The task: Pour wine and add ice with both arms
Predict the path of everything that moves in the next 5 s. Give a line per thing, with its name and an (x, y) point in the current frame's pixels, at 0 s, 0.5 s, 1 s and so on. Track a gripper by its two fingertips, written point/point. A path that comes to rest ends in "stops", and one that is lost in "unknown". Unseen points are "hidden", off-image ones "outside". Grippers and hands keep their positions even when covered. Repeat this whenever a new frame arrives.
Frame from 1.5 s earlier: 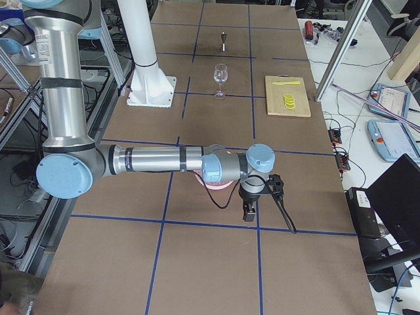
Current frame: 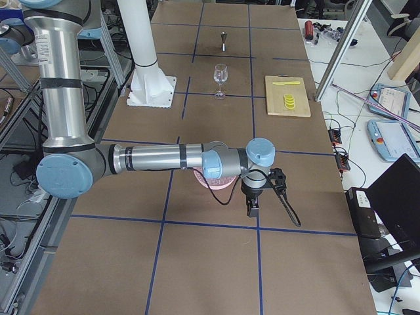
robot's left gripper: outside (245, 6)/(239, 12) (235, 18)/(229, 25) (228, 25)/(222, 31) (223, 32)/(218, 38) (220, 35)/(216, 41) (220, 36)/(217, 43) (222, 37)/(220, 44) (225, 37)/(223, 44) (226, 40)/(224, 46) (226, 42)/(225, 46)

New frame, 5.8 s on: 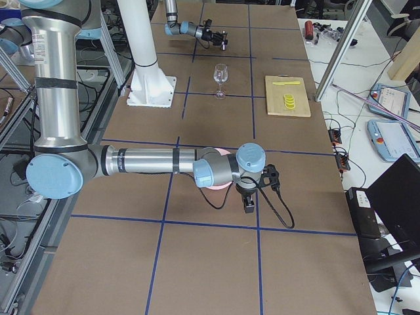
steel jigger: (224, 40) (223, 43) (221, 46) (221, 48) (221, 50) (221, 51) (221, 53) (220, 54) (221, 54) (222, 55) (225, 55)
robot's left gripper: (226, 43)/(226, 44) (226, 42)/(225, 44) (224, 49)/(223, 51) (226, 54)/(225, 56) (226, 53)/(224, 55) (225, 55)/(223, 58) (225, 59)/(223, 61) (225, 60)/(222, 63) (226, 60)/(224, 63) (228, 60)/(225, 62) (230, 58)/(227, 61)

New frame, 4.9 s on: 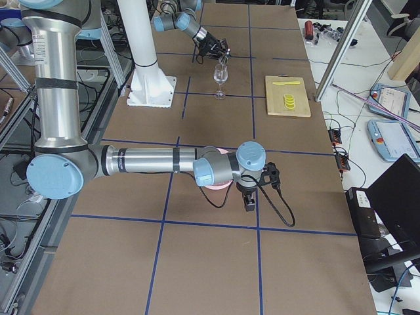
steel jigger: (224, 55) (226, 55) (227, 53) (228, 49) (227, 44) (226, 38) (226, 32) (224, 40) (223, 45) stops
robot's left gripper: (229, 59)/(227, 61) (231, 57)/(229, 59) (232, 56)/(229, 58) (232, 52)/(230, 55) (231, 48)/(229, 51) (228, 40)/(227, 42) (229, 34)/(228, 36) (227, 48)/(226, 50) stops

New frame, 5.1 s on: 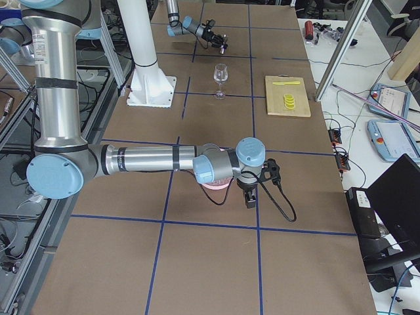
robot's left gripper: (226, 47)/(225, 49) (226, 47)/(225, 49) (226, 44)/(222, 50) (220, 40)/(215, 46) (216, 32)/(209, 38) (221, 20)/(215, 26) (226, 9)/(220, 14) (224, 8)/(219, 12) stops
robot's right gripper: (242, 182)/(248, 203) (243, 181)/(248, 202) (243, 181)/(248, 202) (243, 181)/(248, 202) (243, 178)/(248, 199) (236, 155)/(238, 175) (223, 147)/(222, 165) (219, 152)/(215, 168) (214, 162)/(210, 176) (212, 166)/(208, 177) (211, 169)/(210, 173)

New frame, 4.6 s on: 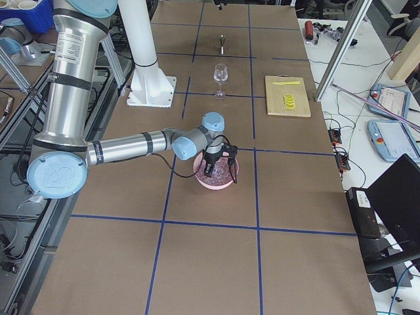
clear ice cube: (207, 176) (210, 171) (213, 140) (216, 105) (219, 80) (219, 76) (220, 71) (220, 67) hidden hidden (220, 79)
robot's left gripper: (224, 6)/(220, 11) (225, 5)/(220, 9) (225, 5)/(220, 9) (225, 5)/(220, 9) (225, 4)/(220, 9) (225, 4)/(220, 8) (225, 4)/(220, 8) (225, 4)/(220, 8) (226, 3)/(221, 7) (228, 4)/(223, 8) (236, 3)/(232, 9)
robot's right gripper: (211, 168)/(209, 176) (212, 167)/(211, 172) (221, 141)/(221, 146) (229, 104)/(228, 109) (224, 69)/(223, 73) (226, 60)/(224, 65) (223, 61)/(221, 65) (223, 59)/(219, 67) (229, 63)/(222, 78) (244, 99)/(240, 116) (262, 142)/(263, 162)

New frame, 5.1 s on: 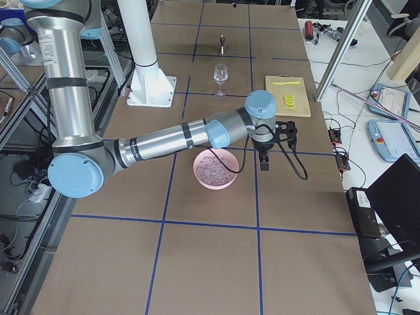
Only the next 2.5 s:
robot's left gripper: (237, 2)/(234, 8) outside/(240, 2) outside outside outside outside
robot's right gripper: (264, 148)/(265, 169) (262, 174)/(267, 197) (255, 185)/(263, 208) (255, 188)/(262, 212) (255, 187)/(263, 211) (256, 184)/(264, 207)

